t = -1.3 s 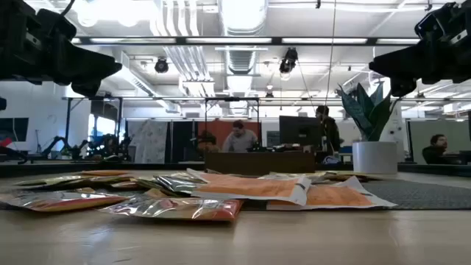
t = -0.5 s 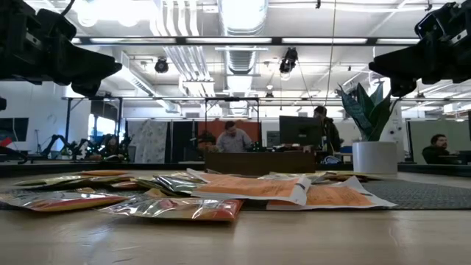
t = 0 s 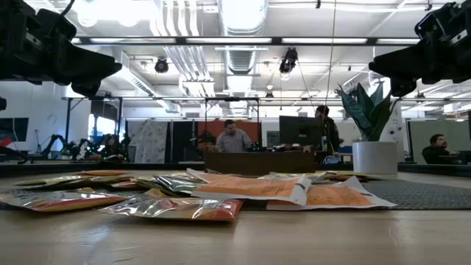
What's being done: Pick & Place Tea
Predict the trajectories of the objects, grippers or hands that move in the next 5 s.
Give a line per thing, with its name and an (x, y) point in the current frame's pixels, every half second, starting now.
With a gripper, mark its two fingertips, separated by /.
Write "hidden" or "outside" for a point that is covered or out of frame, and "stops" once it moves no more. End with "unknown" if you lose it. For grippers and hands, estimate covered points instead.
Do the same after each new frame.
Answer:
robot's right gripper: (373, 63)/(369, 67) (373, 63)/(370, 67) (373, 63)/(369, 67) (370, 63)/(368, 66) (361, 75)/(361, 81) (365, 76)/(366, 81) (350, 94)/(352, 100) (351, 135)/(355, 140) (360, 143)/(369, 148) (375, 160)/(371, 158) (362, 165)/(357, 160)

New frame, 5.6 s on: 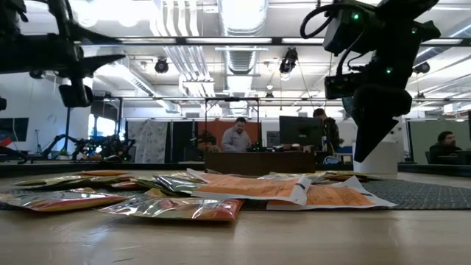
orange and white Tazo tea packet: (105, 173) (105, 173) (105, 173) (105, 173) (105, 173) (105, 173) (113, 174) (121, 175) (143, 174) (159, 174) (168, 172)
yellow foil tea packet: (53, 181) (53, 181) (53, 181) (53, 181) (53, 181) (53, 181) (55, 180) (57, 178) (67, 179) (80, 180) (86, 180)
dark gray woven mat: (227, 194) (227, 194) (227, 194) (227, 194) (227, 194) (227, 194) (228, 194) (228, 194) (234, 194) (246, 194) (254, 194)
red and silver foil tea packet: (175, 208) (175, 208) (175, 208) (175, 208) (175, 208) (175, 208) (177, 208) (178, 208) (185, 208) (204, 208) (217, 208)
red and yellow foil tea packet: (63, 200) (63, 200) (63, 200) (63, 200) (63, 200) (63, 200) (63, 200) (64, 200) (71, 200) (88, 199) (101, 199)
green foil tea packet: (173, 184) (173, 184) (173, 184) (173, 184) (173, 184) (173, 184) (174, 183) (175, 182) (181, 182) (194, 183) (204, 184)
orange and white paper tea packet: (250, 188) (250, 188) (250, 188) (250, 188) (250, 188) (250, 188) (251, 188) (253, 188) (260, 188) (279, 188) (293, 188)
orange and white paper tea packet: (330, 196) (330, 196) (330, 196) (330, 196) (330, 196) (330, 196) (331, 195) (332, 195) (340, 195) (359, 195) (373, 196)
robot's left gripper: (127, 65)/(127, 54) (130, 51)/(130, 40) (167, 77)/(170, 69) (155, 104)/(157, 102) (97, 129)/(100, 124) (73, 162)/(77, 157) (89, 179)/(93, 174) (108, 178)/(111, 174) (127, 174)/(131, 169) (139, 181)/(143, 176) (150, 178)/(153, 173)
robot's right gripper: (359, 162)/(359, 160) (345, 149)/(354, 153) (346, 148)/(362, 156) (345, 147)/(358, 155) (300, 124)/(314, 138) (284, 111)/(299, 128) (268, 95)/(283, 116) (201, 110)/(217, 134) (164, 117)/(180, 142) (167, 143)/(185, 166) (173, 150)/(186, 166)

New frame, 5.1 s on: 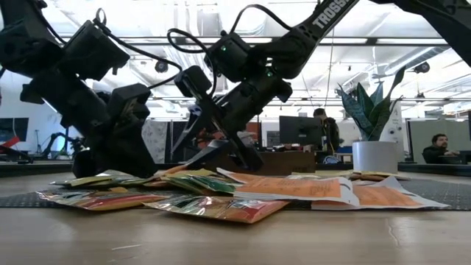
orange and white Tazo tea packet: (169, 172) (166, 169) (181, 148) (207, 73) (199, 54) (195, 47) (197, 59) (199, 71) (208, 71) (219, 68) (235, 78)
robot's left gripper: (150, 178)/(154, 173) (152, 176)/(156, 171) (176, 101)/(178, 94) (162, 69)/(165, 63) (173, 64)/(175, 50) (189, 57)/(190, 42) (207, 52)/(207, 47) (202, 75)/(202, 75) (210, 79)/(210, 79) (223, 72)/(223, 72) (224, 71)/(224, 70)
robot's right gripper: (175, 153)/(185, 165) (179, 158)/(181, 160) (198, 133)/(198, 133) (218, 67)/(218, 67) (208, 44)/(208, 44) (206, 40)/(206, 40) (217, 56)/(217, 57) (218, 39)/(224, 46) (221, 38)/(223, 46) (225, 49)/(227, 56) (226, 61)/(226, 62)

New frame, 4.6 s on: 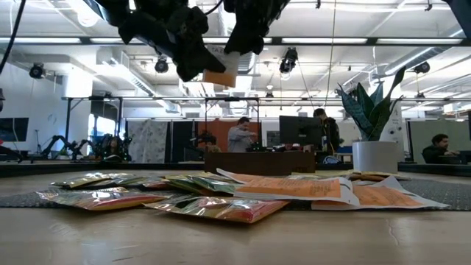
orange and white Tazo tea packet: (222, 67) (238, 80) (255, 94) (275, 120) (286, 139) (289, 148) (288, 153) (287, 156) stops
robot's left gripper: (223, 71)/(223, 71) (224, 71)/(224, 71) (207, 95)/(210, 90) (179, 107)/(183, 100) (162, 98)/(166, 91) (161, 100)/(165, 92) (161, 101)/(165, 93) (161, 101)/(165, 93) (159, 102)/(163, 94) (147, 132)/(150, 120) (155, 169)/(161, 161)
robot's right gripper: (226, 52)/(227, 58) (226, 62)/(226, 63) (250, 79)/(250, 79) (281, 116)/(281, 116) (286, 133)/(286, 133) (284, 140)/(284, 140) (283, 143)/(284, 143) (281, 142)/(282, 141) (265, 114)/(267, 115) (239, 111)/(245, 118) (217, 155)/(225, 162)

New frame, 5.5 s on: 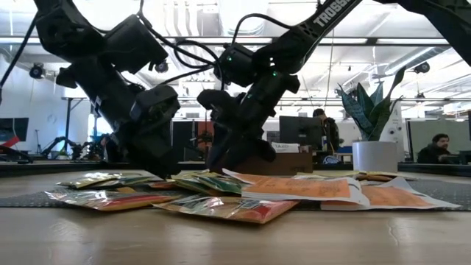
pale pink foil tea packet: (188, 175) (199, 174) (197, 174) (209, 161) (221, 148) (225, 145) (224, 149) (222, 152) (219, 155) (217, 158) (216, 158)
yellow foil tea packet: (93, 180) (104, 180) stops
dark gray woven mat: (261, 194) (271, 194) stops
red and silver foil tea packet: (229, 208) (247, 209) stops
red and yellow foil tea packet: (111, 199) (127, 199) stops
green foil tea packet: (212, 183) (226, 184) stops
orange and white paper tea packet: (304, 188) (322, 189) stops
orange and white paper tea packet: (386, 196) (405, 197) stops
robot's left gripper: (164, 190)/(171, 185) (174, 186)/(181, 180) (174, 186)/(181, 181) (169, 161)/(176, 153) (160, 122)/(166, 116) (154, 129)/(161, 123) (155, 129)/(162, 123) (155, 129)/(162, 123) (155, 129)/(162, 123) (151, 133)/(157, 126) (91, 147)/(90, 135)
robot's right gripper: (208, 166)/(217, 173) (203, 167)/(212, 174) (198, 169)/(207, 177) (200, 139)/(200, 139) (227, 124)/(227, 124) (221, 131)/(221, 131) (222, 131)/(222, 131) (218, 138)/(218, 138) (222, 143)/(224, 144) (225, 114)/(229, 115) (226, 114)/(230, 121)

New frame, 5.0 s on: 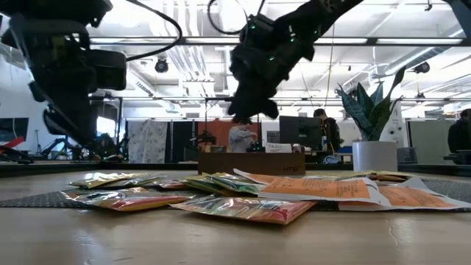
yellow foil tea packet: (104, 180) (122, 180) (152, 180) (158, 179) (163, 177) (161, 173) (169, 153) (185, 112) (201, 71) (211, 45) (210, 45)
dark gray woven mat: (271, 194) (286, 194) (305, 192) (305, 192) (303, 192) (295, 192) stops
red and silver foil tea packet: (247, 209) (271, 209) (296, 205) (296, 205) (292, 205) (279, 206) stops
red and yellow foil tea packet: (127, 199) (152, 199) (184, 196) (184, 196) (180, 196) (168, 197) stops
green foil tea packet: (226, 184) (244, 184) (269, 183) (269, 183) (266, 183) (255, 183) stops
orange and white paper tea packet: (322, 189) (343, 189) (364, 187) (364, 187) (361, 187) (349, 188) stops
orange and white paper tea packet: (405, 197) (427, 196) (444, 194) (444, 194) (441, 195) (431, 195) stops
robot's left gripper: (91, 147)/(90, 135) (98, 195)/(101, 190) (130, 185)/(136, 180) (134, 183)/(139, 179) (145, 179)/(150, 174) (149, 177)/(155, 172) (157, 147)/(163, 140) (162, 87)/(168, 76) (177, 68)/(180, 55) (179, 62)/(179, 51) (194, 61)/(194, 51)
robot's right gripper: (226, 114)/(230, 121) (181, 131)/(189, 142) (177, 143)/(186, 157) (184, 160)/(194, 170) (190, 172)/(199, 181) (176, 165)/(183, 172) (186, 143)/(186, 143) (210, 87)/(210, 87) (206, 45)/(206, 45) (215, 41)/(215, 41) (215, 41)/(215, 41)

